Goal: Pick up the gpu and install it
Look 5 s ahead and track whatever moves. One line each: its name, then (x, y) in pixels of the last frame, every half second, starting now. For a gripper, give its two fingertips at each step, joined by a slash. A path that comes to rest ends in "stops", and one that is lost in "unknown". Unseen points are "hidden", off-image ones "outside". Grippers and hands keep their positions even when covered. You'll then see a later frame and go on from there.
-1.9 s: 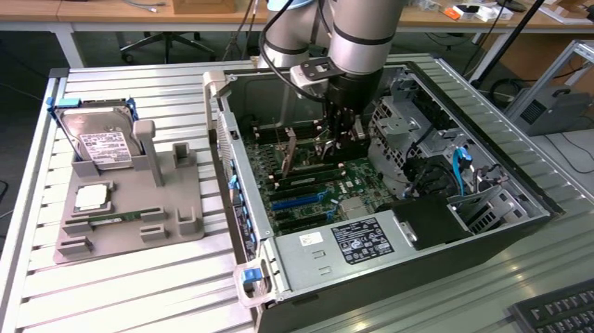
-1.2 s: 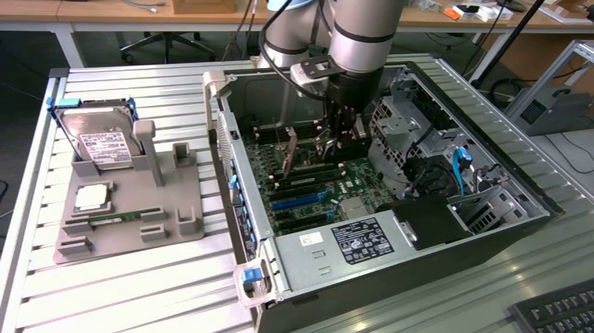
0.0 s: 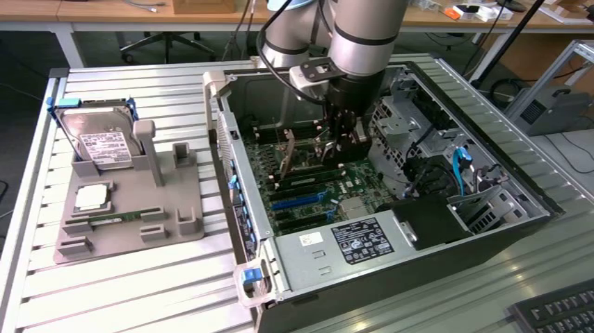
graphics card: (328, 152) (329, 151) (328, 152) (326, 154) (323, 156) (321, 159) (318, 161) (317, 163) (315, 165) (313, 167) (310, 171)
robot gripper: (338, 151)/(337, 147) (339, 150)/(338, 147) (339, 151)/(338, 147) (336, 153)/(336, 149) (334, 155)/(333, 151) (332, 157)/(331, 153) (329, 159)/(329, 155) (327, 161)/(326, 158) (325, 163)/(324, 160) (322, 166)/(321, 162) (319, 169)/(318, 165)

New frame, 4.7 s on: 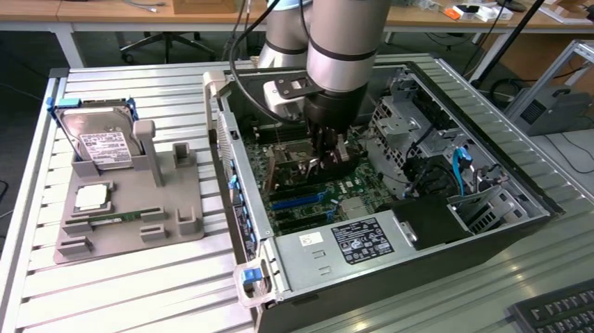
graphics card: (312, 168) (309, 172) (307, 176) (304, 179) (302, 182) (302, 184) (301, 185) stops
robot gripper: (321, 166)/(320, 163) (318, 170)/(317, 166) (314, 174)/(314, 170) (311, 177)/(310, 174) (309, 180)/(308, 177) (307, 183)/(307, 179) (307, 184)/(306, 180) (306, 185)/(305, 182) stops

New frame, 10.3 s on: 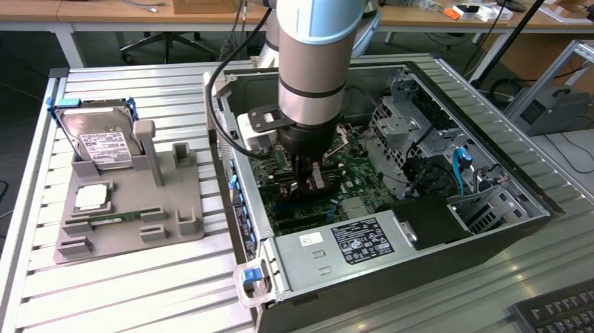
robot gripper: (302, 191)/(301, 188) (302, 192)/(301, 188) (302, 193)/(301, 189) (302, 193)/(301, 189) (307, 188)/(305, 182) (311, 183)/(309, 175) (316, 177)/(313, 168) (323, 173)/(319, 162) (334, 170)/(331, 160) stops

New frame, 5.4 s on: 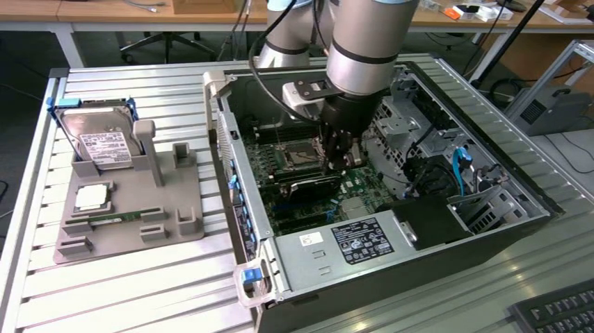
robot gripper: (335, 168)/(333, 164) (317, 172)/(316, 169) (309, 175)/(308, 172) (303, 177)/(303, 174) (302, 178)/(301, 175) stops

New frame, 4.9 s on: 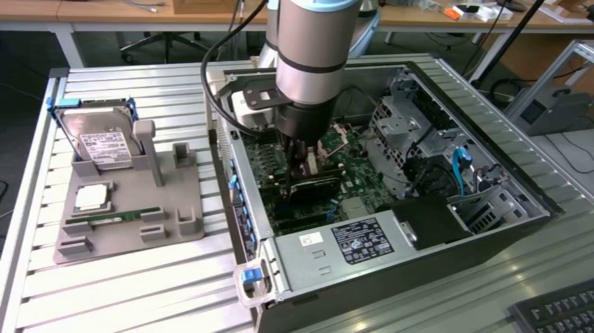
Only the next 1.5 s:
robot gripper: (298, 179)/(297, 176) (299, 176)/(298, 173) (305, 174)/(304, 172) (314, 174)/(313, 171)

